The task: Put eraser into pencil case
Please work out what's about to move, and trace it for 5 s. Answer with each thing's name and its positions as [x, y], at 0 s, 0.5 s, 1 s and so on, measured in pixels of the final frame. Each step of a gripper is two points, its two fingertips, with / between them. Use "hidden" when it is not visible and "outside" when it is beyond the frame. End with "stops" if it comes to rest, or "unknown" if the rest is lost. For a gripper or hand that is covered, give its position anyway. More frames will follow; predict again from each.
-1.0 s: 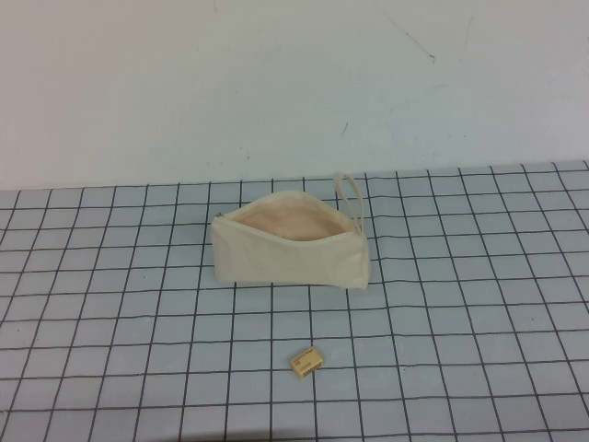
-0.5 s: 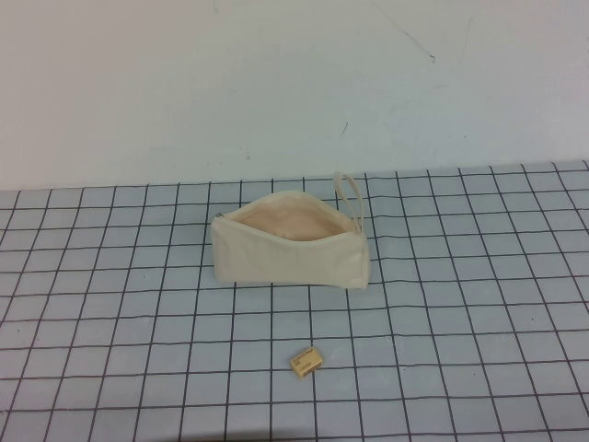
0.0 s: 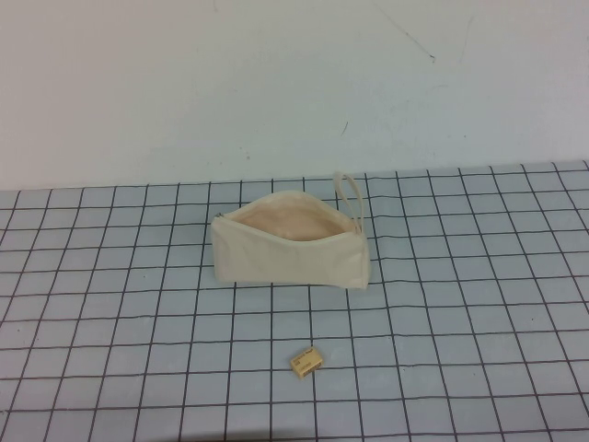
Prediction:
robot's right gripper: outside outside outside outside outside [549, 311]/[557, 303] [332, 359]/[362, 325] [296, 363]/[328, 335] [300, 376]/[326, 351] [293, 357]/[311, 340] [270, 202]/[287, 182]

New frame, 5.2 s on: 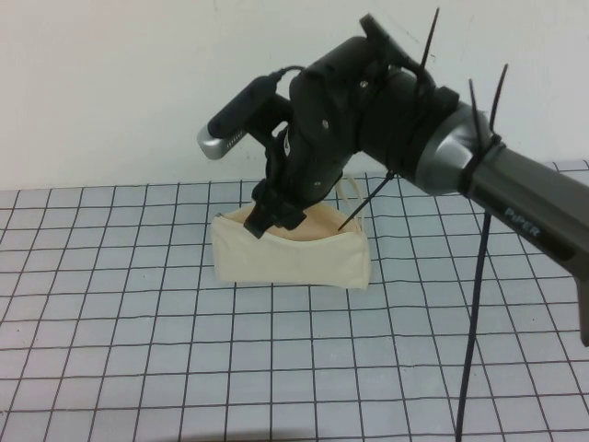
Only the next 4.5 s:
robot's right gripper: [276, 217]/[297, 194] [295, 158]/[300, 153] outside outside outside outside outside outside outside outside

